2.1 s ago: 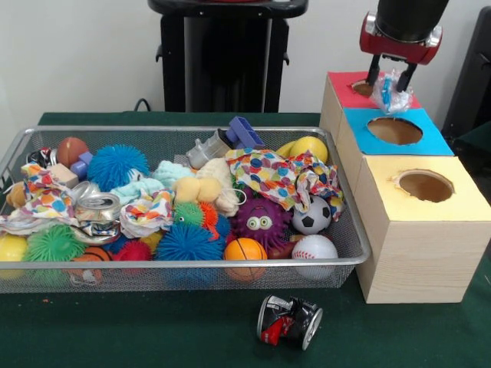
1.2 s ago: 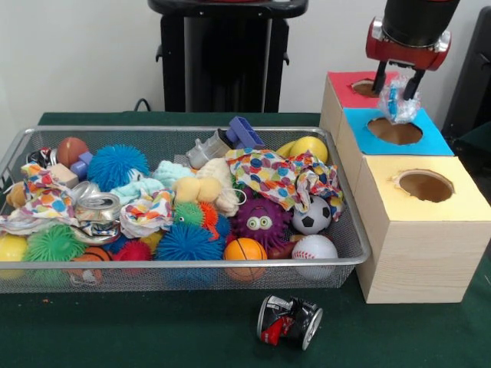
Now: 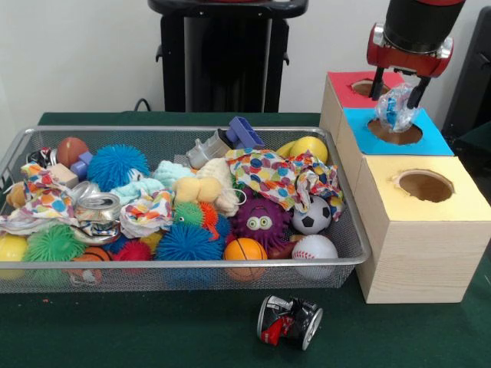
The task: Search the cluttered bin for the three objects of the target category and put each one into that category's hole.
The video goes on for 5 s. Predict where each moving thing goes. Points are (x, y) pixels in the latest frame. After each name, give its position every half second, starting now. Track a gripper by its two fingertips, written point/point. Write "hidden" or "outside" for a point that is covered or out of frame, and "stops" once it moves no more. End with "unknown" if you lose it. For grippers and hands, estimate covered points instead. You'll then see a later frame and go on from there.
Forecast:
crushed clear plastic bottle: (397, 108) (390, 134) hidden hidden hidden hidden hidden hidden hidden hidden hidden
gripper: (402, 107)/(374, 102) (399, 113)/(372, 107) (397, 114)/(370, 108) (396, 111)/(368, 105) (320, 112)/(293, 104) (224, 102)/(197, 91) (168, 121)/(137, 110) (133, 137)/(102, 128) (107, 148)/(76, 140) (93, 164)/(61, 158) (87, 188)/(56, 186)

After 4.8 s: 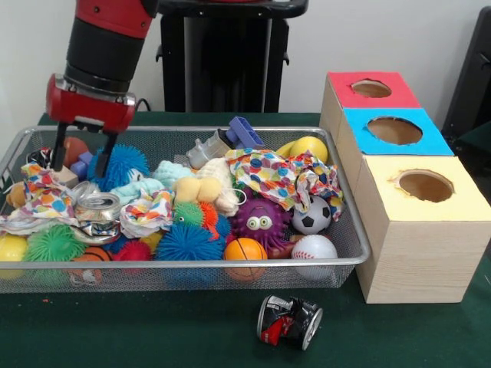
crumpled polka-dot paper: (40, 202) (41, 205) (41, 207) (39, 208) (41, 205) (41, 203) (48, 197) (59, 189) (75, 179) (104, 168) (116, 164)
crushed silver can: (97, 219) (99, 220) (99, 227) (95, 231) (90, 230) (88, 226) (93, 218) (95, 214) (95, 212) (92, 203) (93, 201)
blue spiky ball: (118, 169) (118, 169) (118, 169) (118, 169) (118, 169) (118, 169) (120, 168) (124, 167) (130, 165) (144, 160) (152, 159)
gripper: (88, 176)/(57, 172) (90, 196)/(60, 195) (96, 208)/(67, 210) (81, 212)/(52, 216) (72, 218)/(60, 220) (66, 219)/(66, 219) (76, 211)/(76, 211) (86, 203)/(86, 203) (102, 197)/(102, 197) (132, 183)/(132, 183) (161, 180)/(144, 183)

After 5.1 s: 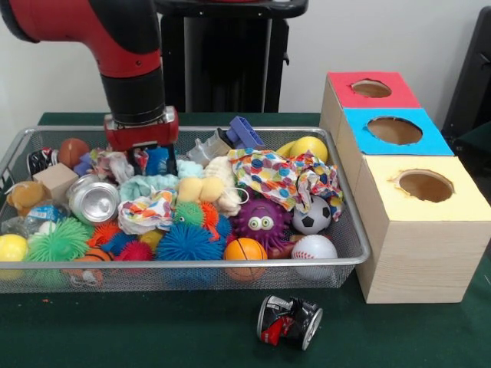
gripper: (165, 180)/(142, 184) (168, 171)/(143, 174) (149, 146)/(122, 148) (126, 114)/(97, 113) (94, 106)/(63, 104) (61, 123)/(30, 120) (36, 133)/(7, 129) (26, 146)/outside (33, 165)/(4, 162) (41, 182)/(12, 179) (44, 201)/(15, 199)

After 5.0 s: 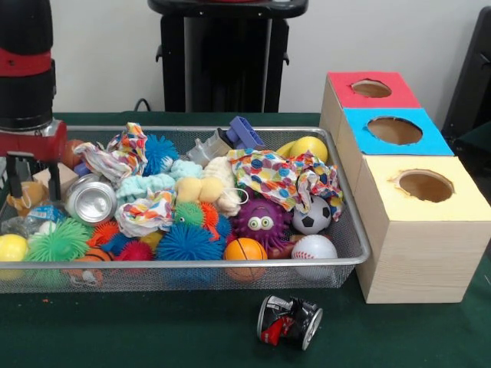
plastic bottle with blue label: (34, 219) (34, 219) (34, 219) (32, 219) (29, 218) (33, 217) (48, 202) (61, 177) (69, 141) (93, 105) (144, 70)
gripper: (44, 199)/(15, 197) (45, 214)/(16, 213) (48, 224)/(19, 223) (41, 233)/(14, 231) (29, 238)/(14, 237) (30, 237)/(14, 237) (56, 217)/(41, 217) (66, 181)/(51, 183) (69, 151)/(53, 153) (102, 113)/(87, 116) (149, 83)/(134, 87)

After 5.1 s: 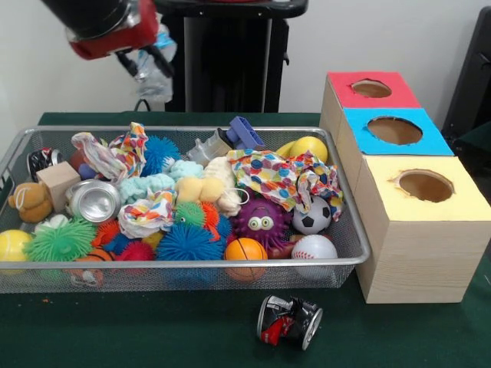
plastic bottle with blue label: (156, 63) (211, 49) (250, 55) (282, 54) (316, 54) (334, 54) (346, 57) (364, 68) (389, 79) (401, 86) (405, 90)
gripper: (159, 78)/(144, 82) (220, 59)/(206, 64) (255, 70)/(242, 73) (288, 69)/(274, 72) (321, 70)/(307, 72) (338, 69)/(324, 71) (350, 75)/(335, 77) (368, 86)/(353, 88) (391, 94)/(376, 96) (406, 99)/(390, 101) (408, 101)/(392, 102)

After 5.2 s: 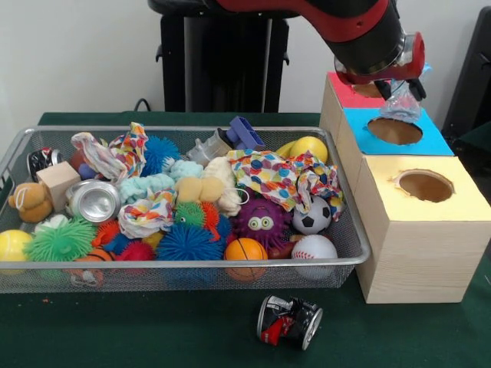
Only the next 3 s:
plastic bottle with blue label: (405, 91) (405, 99) (404, 116) (392, 118) hidden hidden hidden
gripper: (408, 101)/(392, 103) (409, 110)/(393, 112) (405, 128)/(390, 129) (397, 125)/(378, 127) (395, 101)/(366, 105) (386, 92)/(358, 95) (359, 106)/(332, 107)

